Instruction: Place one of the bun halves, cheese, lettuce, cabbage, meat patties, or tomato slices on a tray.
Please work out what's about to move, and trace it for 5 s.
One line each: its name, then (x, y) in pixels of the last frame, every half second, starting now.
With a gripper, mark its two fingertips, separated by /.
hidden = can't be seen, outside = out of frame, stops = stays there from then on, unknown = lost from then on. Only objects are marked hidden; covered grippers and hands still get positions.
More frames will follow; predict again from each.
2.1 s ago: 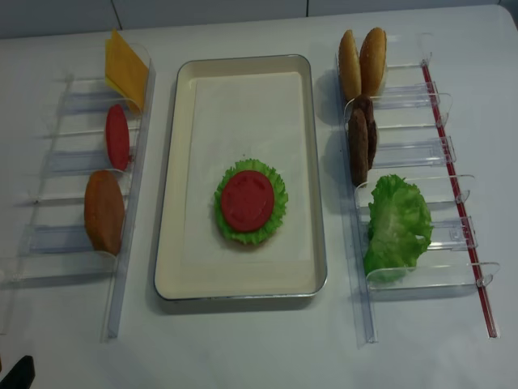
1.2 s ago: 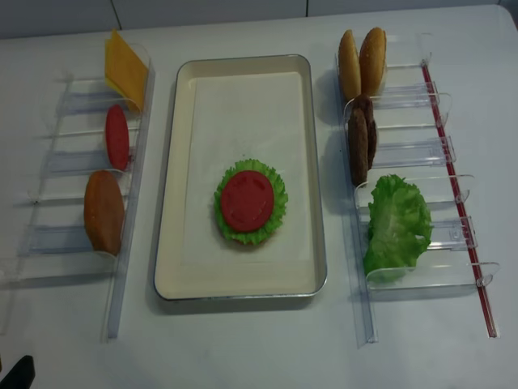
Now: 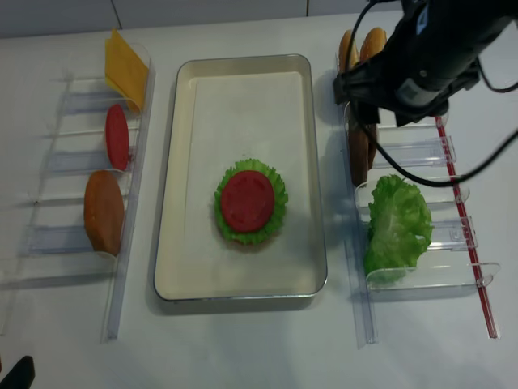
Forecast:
brown meat patty: (358, 147) (358, 147) (358, 147) (357, 147) (358, 145) (361, 137) (365, 128) (343, 125) (276, 133) (254, 149) (245, 166)
right gripper: (363, 122)/(400, 125) (338, 144)/(381, 142) (332, 158)/(371, 156) (343, 158)/(364, 157) (351, 156)/(363, 156) (356, 148)/(369, 149) (362, 139)/(376, 141) (343, 135)/(357, 139) (283, 137)/(292, 147) (262, 149)/(270, 160) (253, 164)/(261, 174)

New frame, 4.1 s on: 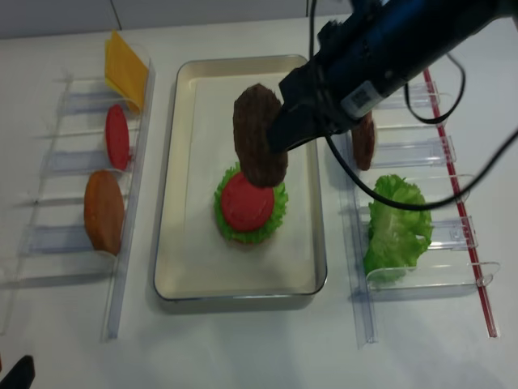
brown meat patty: (260, 135) (252, 153) (243, 170) (235, 187) (238, 189) (243, 189) (247, 190) stops
right gripper: (269, 138)/(277, 149) (260, 152)/(268, 163) (251, 167)/(259, 177) (242, 182)/(250, 192) (246, 184)/(253, 193) (253, 185)/(261, 194) (259, 187)/(269, 196) (260, 185)/(277, 195) (270, 170)/(291, 176) (295, 132)/(319, 130) (354, 91)/(381, 86)

